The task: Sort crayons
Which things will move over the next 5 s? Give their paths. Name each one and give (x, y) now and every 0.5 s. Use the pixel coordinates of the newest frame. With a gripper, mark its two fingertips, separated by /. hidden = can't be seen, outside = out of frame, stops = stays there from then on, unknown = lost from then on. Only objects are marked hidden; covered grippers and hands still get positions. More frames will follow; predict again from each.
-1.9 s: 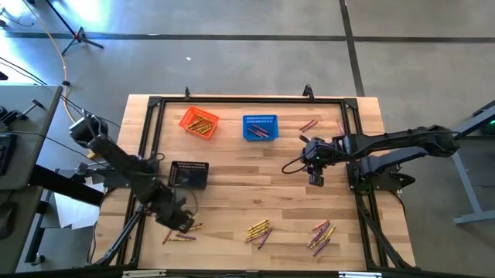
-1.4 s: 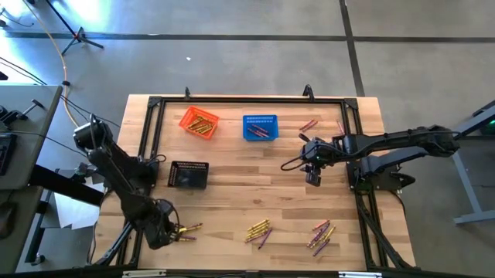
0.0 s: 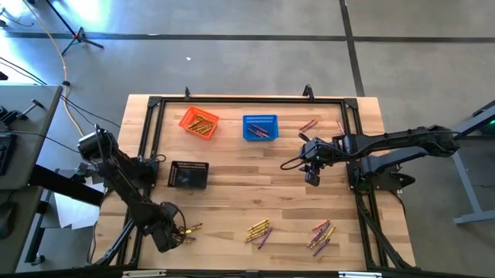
red crayon: hidden hidden hidden (239, 130) (251, 121) (261, 130) (262, 132) stops
robot's left gripper: (169, 231)/(169, 231) (183, 212)/(183, 212) (213, 171)/(213, 171) (241, 132)/(241, 132) (252, 123)/(252, 123) (257, 123)/(259, 125) (262, 156)/(262, 159) (214, 211)/(216, 214) (194, 227)/(197, 231) (189, 231)/(191, 236) (190, 225)/(191, 230)
robot's right gripper: (300, 169)/(302, 164) (300, 169)/(301, 163) (291, 165)/(291, 159) (277, 142)/(279, 135) (277, 134)/(280, 128) (278, 134)/(280, 128) (280, 137)/(282, 131) stops

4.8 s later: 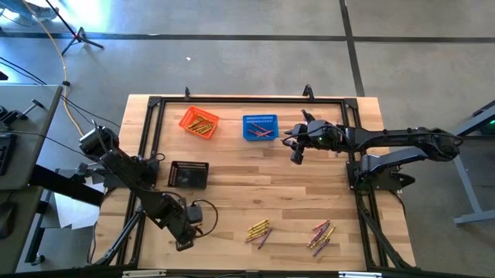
robot's left gripper: (190, 227)/(191, 232) (190, 224)/(191, 229) (192, 222)/(193, 227) (193, 222)/(194, 227) (194, 222)/(194, 222) (203, 214)/(203, 214) (244, 178)/(244, 178) (256, 129)/(256, 129) (258, 121)/(259, 123) (265, 131)/(267, 136) (245, 199)/(245, 202)

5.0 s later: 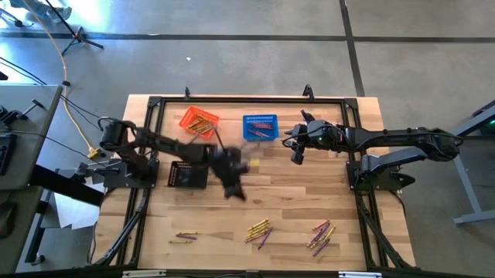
yellow crayon: (189, 232) (189, 232) hidden hidden hidden hidden hidden hidden hidden (203, 124) (201, 124)
robot's left gripper: (245, 199)/(245, 202) (206, 243)/(208, 246) (196, 234)/(197, 238) (196, 231)/(197, 236) (190, 229)/(191, 233) (189, 227)/(189, 229) (202, 221)/(202, 221) (221, 162)/(221, 162) (204, 118)/(204, 118) (202, 110)/(202, 110) (199, 114)/(199, 114)
robot's right gripper: (282, 140)/(284, 133) (281, 141)/(283, 135) (277, 147)/(278, 141) (274, 146)/(276, 140) (274, 146)/(276, 140) (274, 146)/(276, 140) (274, 145)/(276, 139) (273, 144)/(274, 138) (272, 144)/(274, 138) (276, 133)/(279, 127) (280, 126)/(283, 120)

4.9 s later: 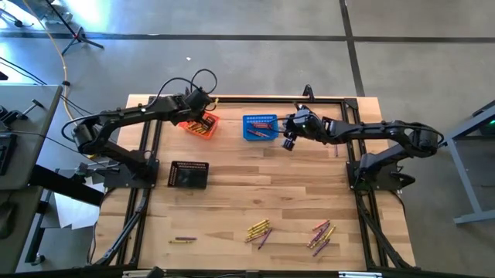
robot's left gripper: (200, 112)/(200, 112) (200, 119)/(202, 121) (217, 125)/(219, 127) (231, 123)/(233, 124) (244, 144)/(246, 145) (241, 154)/(243, 155) (215, 167)/(216, 170) (206, 165)/(207, 168) (201, 163)/(202, 167) stops
robot's right gripper: (279, 127)/(282, 121) (284, 125)/(287, 119) (282, 111)/(285, 106) (289, 81)/(294, 77) (300, 80)/(304, 76) (304, 104)/(305, 98) (311, 126)/(309, 121) (312, 127)/(309, 122) stops

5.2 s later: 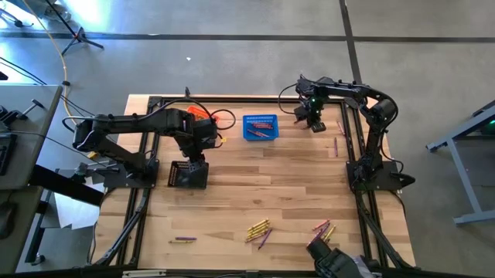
pink crayon: (309, 125) (299, 119) (290, 113) (259, 96) (256, 94) (260, 106) (261, 119) (262, 128) stops
robot's left gripper: (199, 162)/(200, 165) (196, 162)/(197, 165) (199, 145)/(200, 149) (220, 107)/(222, 110) (233, 97)/(234, 99) (232, 95)/(234, 97) (219, 84)/(221, 86) (208, 84)/(210, 87) (207, 87)/(208, 89) (201, 84)/(203, 86) (201, 82)/(203, 84)
robot's right gripper: (309, 127)/(308, 126) (306, 126)/(306, 126) (293, 115)/(293, 115) (260, 95)/(260, 95) (254, 90)/(255, 90) (256, 109)/(256, 109) (260, 120)/(260, 119) (274, 125)/(275, 122) (299, 121)/(301, 120) (322, 138)/(324, 138) (333, 147)/(336, 147)

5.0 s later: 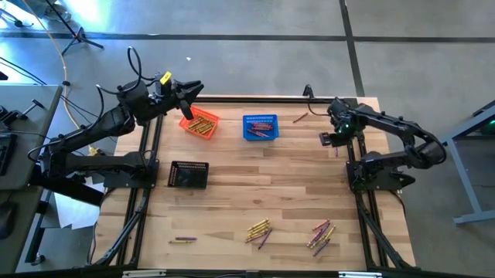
purple crayon: (336, 147) (336, 147) (335, 147) (328, 143) (299, 115) (274, 92) (251, 87) (233, 92) (228, 95) stops
robot's left gripper: (201, 82)/(203, 84) (201, 82)/(203, 85) (201, 82)/(203, 85) (199, 81)/(201, 84) (194, 87)/(196, 89) (213, 91)/(215, 95) (224, 88)/(227, 98) (224, 88)/(227, 98) (227, 91)/(229, 100) (228, 93)/(230, 100) (230, 98)/(230, 99)
robot's right gripper: (333, 147)/(336, 147) (335, 146)/(338, 146) (333, 149)/(336, 149) (331, 148)/(332, 148) (297, 115)/(297, 115) (278, 87)/(278, 86) (248, 93)/(248, 93) (233, 90)/(234, 90) (229, 94)/(229, 93) stops

